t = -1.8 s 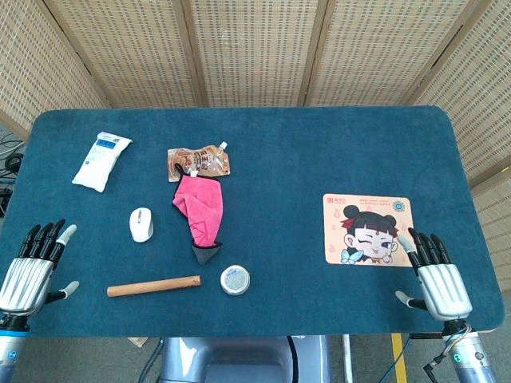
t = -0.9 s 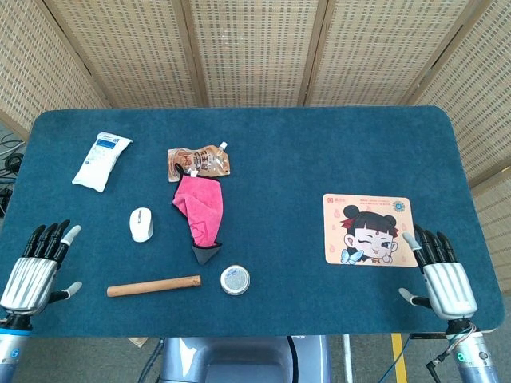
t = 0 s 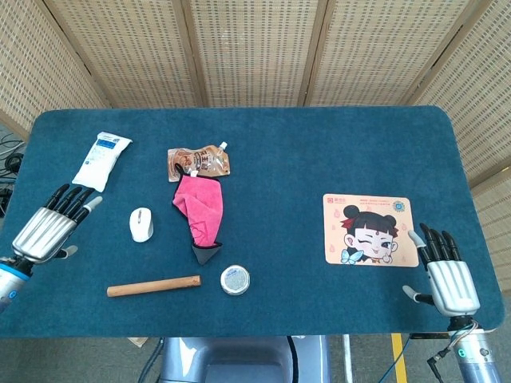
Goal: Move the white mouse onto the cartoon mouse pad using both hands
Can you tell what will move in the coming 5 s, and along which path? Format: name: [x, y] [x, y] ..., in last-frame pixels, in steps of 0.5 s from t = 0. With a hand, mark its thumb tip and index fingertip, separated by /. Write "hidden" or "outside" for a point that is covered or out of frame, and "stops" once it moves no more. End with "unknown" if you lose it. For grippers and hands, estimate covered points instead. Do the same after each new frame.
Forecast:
white computer mouse: [141, 224] [141, 224] [141, 224] [141, 224] [142, 225] [142, 226] [145, 226] [156, 217] [185, 204] [232, 210] [269, 227]
left hand: [76, 247]/[101, 198] [90, 237]/[128, 197] [121, 223]/[150, 196] [138, 226]/[161, 203] [139, 227]/[160, 210] [139, 229]/[158, 216] [141, 228]/[159, 215] [151, 220]/[170, 206] [179, 207]/[199, 194] [225, 212]/[249, 201] [263, 230]/[288, 233]
right hand: [403, 286]/[409, 231] [406, 284]/[414, 229] [409, 282]/[417, 227] [413, 281]/[423, 225] [415, 279]/[427, 223] [417, 277]/[431, 222] [417, 277]/[431, 221] [417, 277]/[432, 221] [419, 275]/[435, 220] [422, 275]/[438, 219] [430, 274]/[451, 219]

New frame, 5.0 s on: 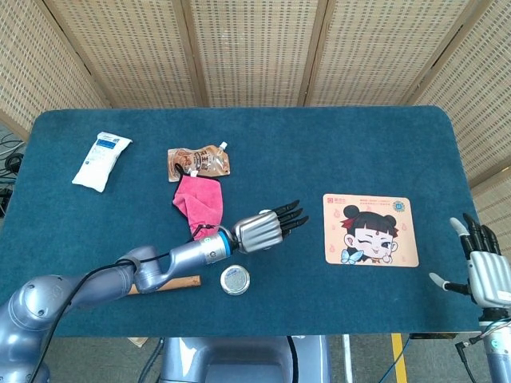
white computer mouse: [269, 227] [287, 243] [289, 246] stops
left hand: [263, 230]/[288, 233] [283, 245]/[305, 255] [285, 249]/[306, 261] [288, 254]/[317, 255] [272, 232]/[303, 217] [174, 245]/[190, 206] [93, 268]/[93, 213] [75, 281]/[71, 226] [77, 280]/[73, 225] stops
right hand: [430, 274]/[451, 219] [437, 273]/[460, 219] [438, 272]/[463, 218] [438, 271]/[463, 217] [433, 274]/[454, 220] [420, 277]/[435, 223] [404, 275]/[409, 223] [374, 261]/[363, 218] [321, 263]/[299, 227] [305, 262]/[282, 230] [298, 261]/[274, 230]

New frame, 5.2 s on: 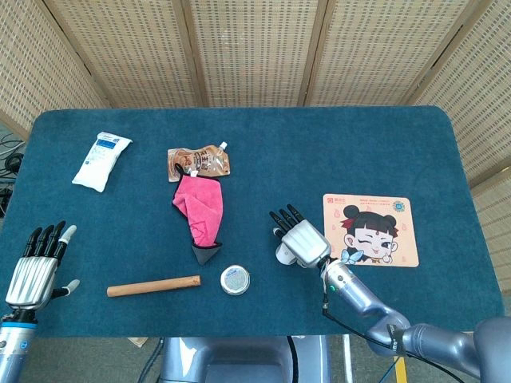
white computer mouse: [291, 247] [291, 247] [289, 247] [286, 247] [290, 240] [293, 239] [295, 232] [304, 219] [318, 207] [327, 201] [358, 199]
right hand: [297, 260]/[274, 230] [297, 260]/[275, 234] [294, 260]/[273, 234] [291, 260]/[270, 235] [294, 252]/[272, 230] [297, 251]/[274, 228] [300, 244]/[277, 222] [309, 231]/[287, 209] [323, 219]/[301, 196] [333, 213]/[311, 188] [363, 211]/[343, 185]

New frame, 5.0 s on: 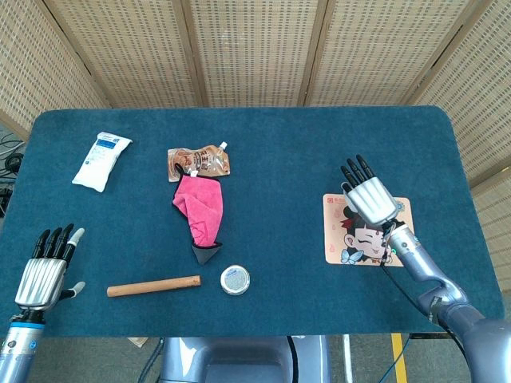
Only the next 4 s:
white computer mouse: [358, 199] [376, 215] [379, 219] [379, 218] [383, 219] [378, 226] stops
left hand: [84, 282]/[83, 229] [87, 286]/[87, 231] [90, 288]/[91, 234] [91, 288]/[93, 235] [93, 289]/[96, 235] [93, 289]/[96, 235] [93, 288]/[95, 235] [90, 286]/[86, 231] [85, 284]/[79, 228]
right hand: [363, 211]/[343, 185] [379, 227]/[359, 200] [382, 230]/[361, 205] [383, 229]/[362, 203] [387, 229]/[367, 203] [390, 232]/[373, 207] [394, 234]/[376, 207] [394, 238]/[389, 202] [392, 253]/[393, 206]

